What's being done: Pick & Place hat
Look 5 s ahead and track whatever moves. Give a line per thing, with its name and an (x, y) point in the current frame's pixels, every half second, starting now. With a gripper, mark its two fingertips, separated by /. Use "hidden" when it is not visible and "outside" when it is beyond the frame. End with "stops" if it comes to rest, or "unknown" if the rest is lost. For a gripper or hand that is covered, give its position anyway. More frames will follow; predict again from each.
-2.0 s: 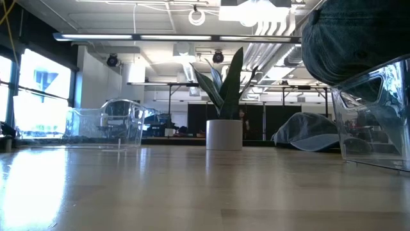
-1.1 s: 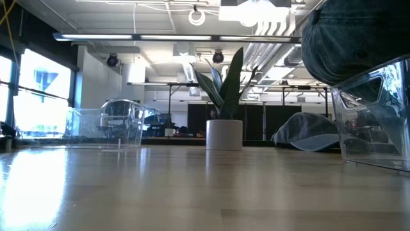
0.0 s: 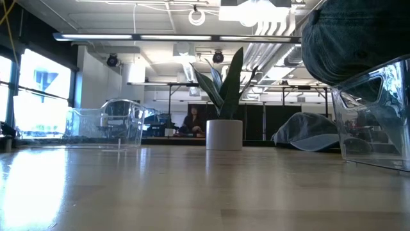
dark gray baseball cap: hidden hidden (246, 0) (244, 0) hidden (193, 3) (148, 12) (105, 39) (118, 76) (131, 90) (134, 95)
robot's left gripper: outside outside outside outside outside outside outside (134, 33)/(134, 33) (139, 65)/(139, 65) (150, 75)/(150, 75) (169, 93)/(171, 94)
robot's right gripper: outside outside outside outside outside outside outside outside outside/(264, 0) stops

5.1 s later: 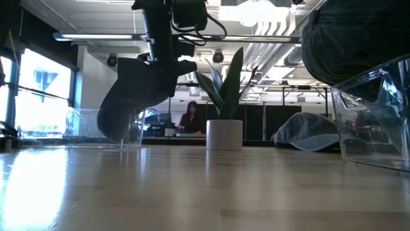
dark gray baseball cap: (135, 95) (135, 97) (139, 97) (143, 96) (144, 96) (144, 96) (131, 96) (126, 95) stops
clear plastic bin: (81, 124) (83, 124) (89, 124) (96, 124) (97, 124) (97, 124) (85, 124) (80, 124) stops
robot's left gripper: (168, 93)/(172, 95) (165, 96)/(173, 98) (167, 80)/(180, 76) (175, 60)/(187, 50) (133, 52)/(146, 47) (65, 99)/(66, 99) (31, 115)/(31, 115) (21, 113)/(21, 113) (47, 91)/(47, 91) (106, 44)/(106, 44) outside
robot's right gripper: outside/(265, 1) outside/(265, 1) outside/(265, 1) outside/(265, 1) outside/(264, 0) outside outside outside outside outside outside

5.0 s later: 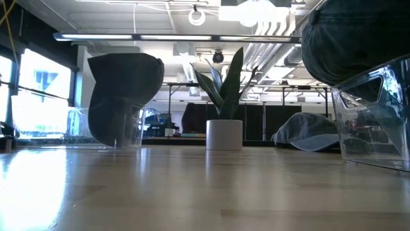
dark green baseball cap: hidden hidden hidden hidden (4, 123) (26, 79) (102, 20) (164, 8) (186, 5) hidden hidden

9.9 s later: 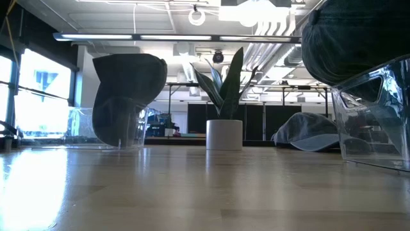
dark green baseball cap: hidden hidden hidden hidden hidden hidden hidden hidden hidden (388, 29) (385, 39)
robot's right gripper: outside outside outside outside outside outside outside outside outside (349, 39)/(349, 39) (328, 32)/(328, 32)

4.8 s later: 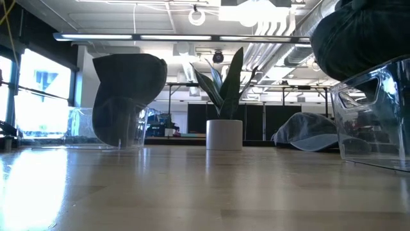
dark green baseball cap: (388, 31) (381, 48) (381, 48) (381, 48) (381, 48) (380, 48) (378, 49) (370, 51) (363, 55) stops
dark washed denim cap: (370, 56) (359, 56) (359, 56) (359, 56) (359, 56) (359, 57) (359, 58) (358, 58) (354, 58) stops
robot's right gripper: (342, 45)/(342, 45) (336, 31)/(338, 34) outside/(354, 7) outside outside (340, 18)/(348, 45) (323, 46)/(328, 49) (304, 38)/(305, 38) (288, 49)/(288, 49) (279, 39)/(291, 44) outside/(337, 3)

